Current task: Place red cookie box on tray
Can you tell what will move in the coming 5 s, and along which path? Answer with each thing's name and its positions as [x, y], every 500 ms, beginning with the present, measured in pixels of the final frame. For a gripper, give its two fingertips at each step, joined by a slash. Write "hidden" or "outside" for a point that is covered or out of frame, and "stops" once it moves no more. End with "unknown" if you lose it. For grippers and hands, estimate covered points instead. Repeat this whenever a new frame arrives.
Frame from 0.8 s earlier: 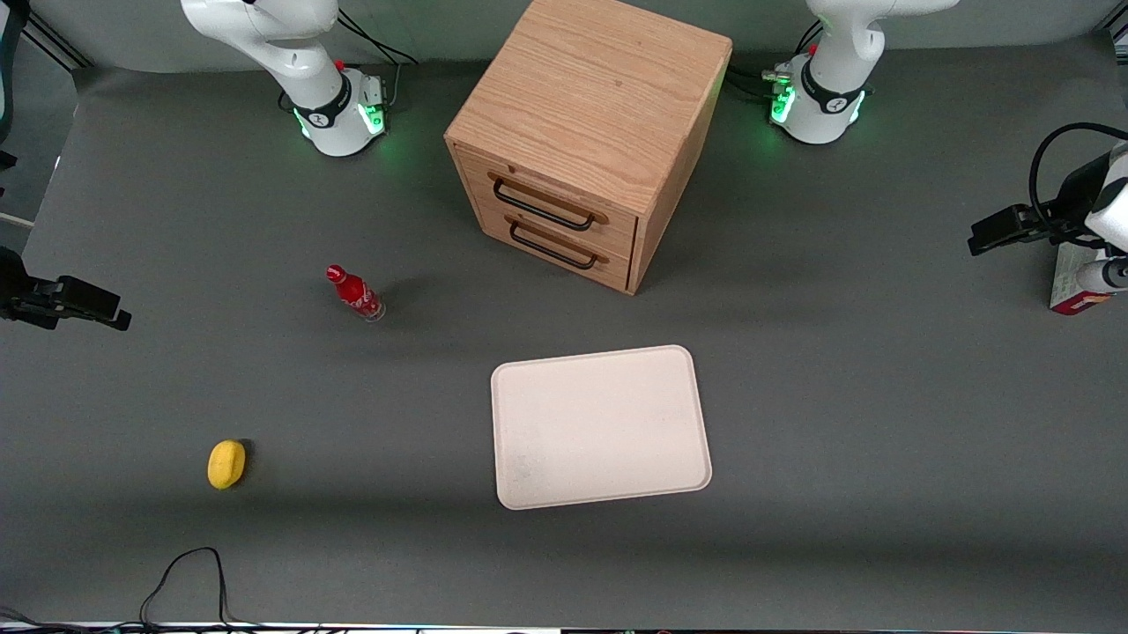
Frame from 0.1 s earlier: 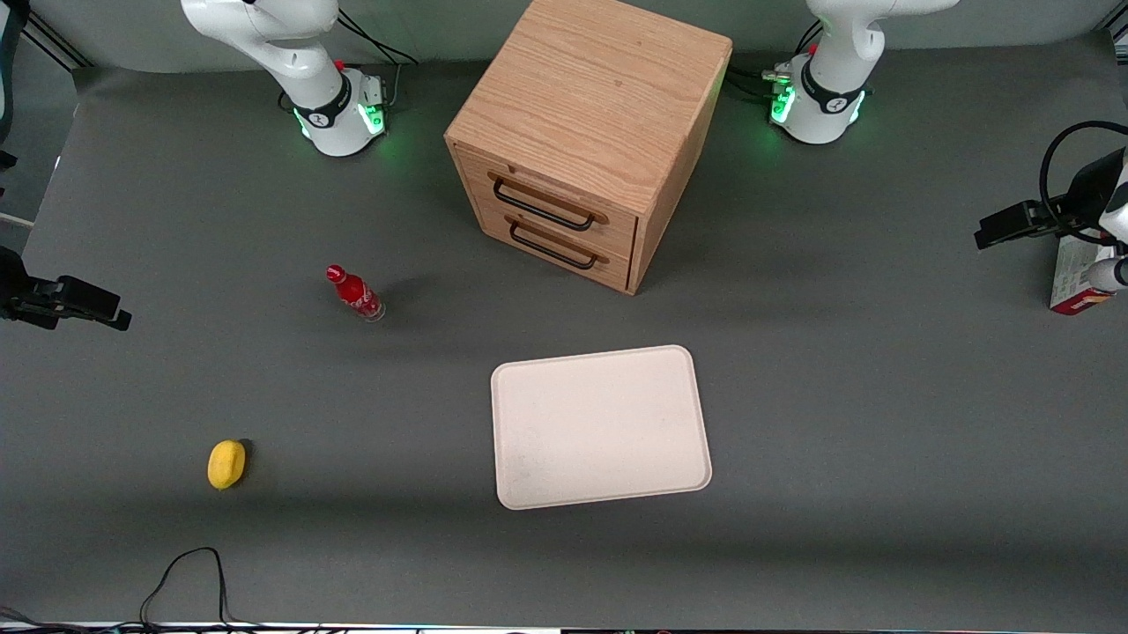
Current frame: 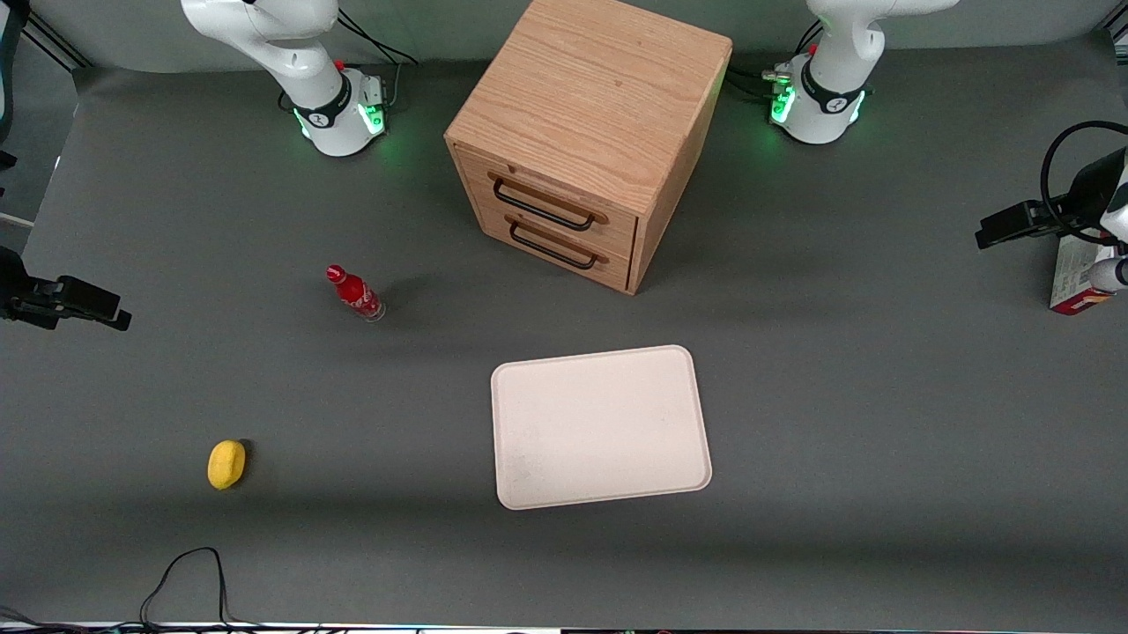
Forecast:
red cookie box: [1086, 255] [1086, 255] [1086, 255] [1086, 255] [1086, 255] [1086, 255] [1086, 255] [1086, 255] [1086, 255] [1098, 245] [1116, 230]
gripper: [980, 241]/[1051, 230] [1028, 234]/[1098, 222] outside outside outside [1089, 230]/outside [1080, 227]/outside [1085, 235]/[1111, 244] [1095, 242]/[1096, 242] outside outside

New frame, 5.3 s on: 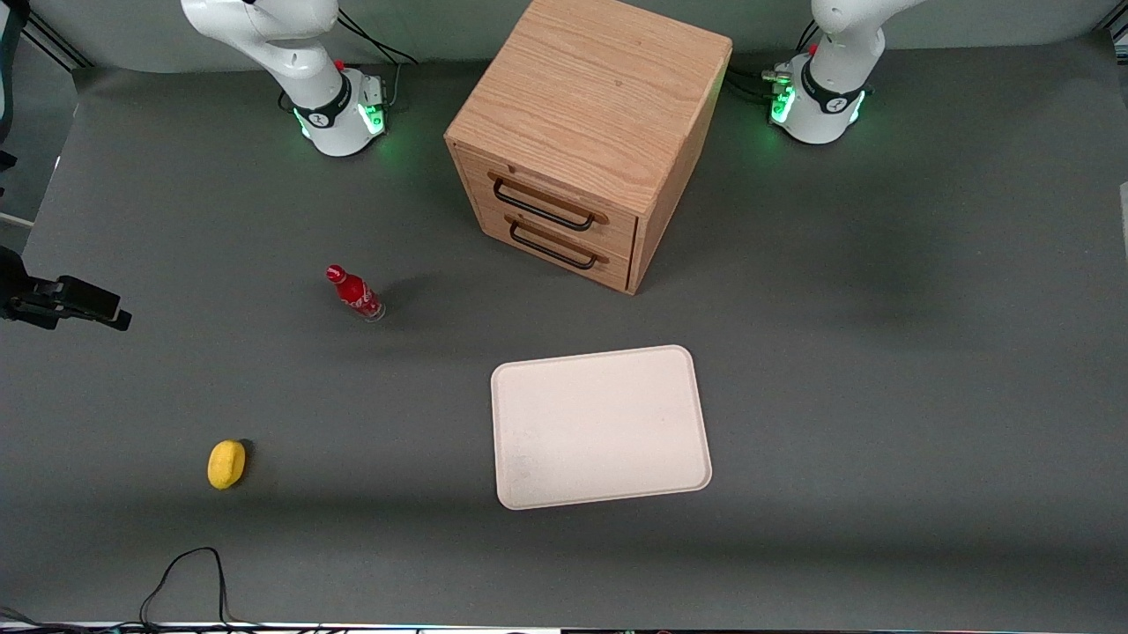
red cookie box: [1126, 222] [1011, 298] [818, 365] [713, 409] [689, 414] [679, 415] stops
gripper: outside [1018, 282]/[1020, 282] [805, 362]/[807, 361] [716, 407]/[718, 407] [685, 412]/[687, 412] [675, 410]/[680, 410] [661, 415]/[706, 411] [770, 408]/[830, 398] [907, 338]/[975, 329] [964, 250]/[1036, 239] [1002, 238]/[1078, 225]

